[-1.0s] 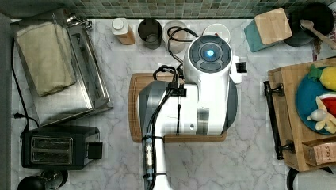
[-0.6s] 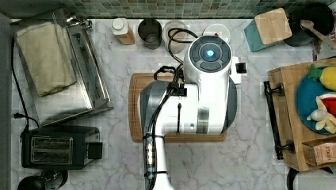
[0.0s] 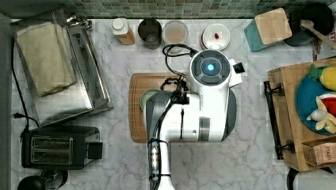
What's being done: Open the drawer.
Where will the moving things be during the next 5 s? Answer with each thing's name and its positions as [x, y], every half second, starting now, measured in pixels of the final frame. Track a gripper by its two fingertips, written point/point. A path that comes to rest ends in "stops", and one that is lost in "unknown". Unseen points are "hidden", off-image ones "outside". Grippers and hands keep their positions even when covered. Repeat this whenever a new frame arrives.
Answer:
gripper: [215, 98]/[190, 87] [228, 103]/[203, 100] [252, 105]/[226, 106] [267, 106]/[242, 110] [277, 105]/[252, 111] [281, 111]/[258, 117] [285, 111]/[262, 118] [281, 120]/[259, 124] [280, 119]/[257, 121] [279, 114]/[257, 117] [276, 118]/[254, 121]

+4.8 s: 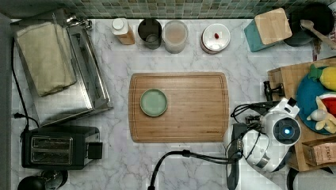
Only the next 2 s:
wooden drawer with black handle: [316, 116] [304, 118] [287, 120] [265, 123] [260, 124]
gripper: [276, 117]/[254, 120] [272, 120]/[250, 123] [247, 121]/[225, 120] [223, 121]/[202, 120] [220, 123]/[198, 120]

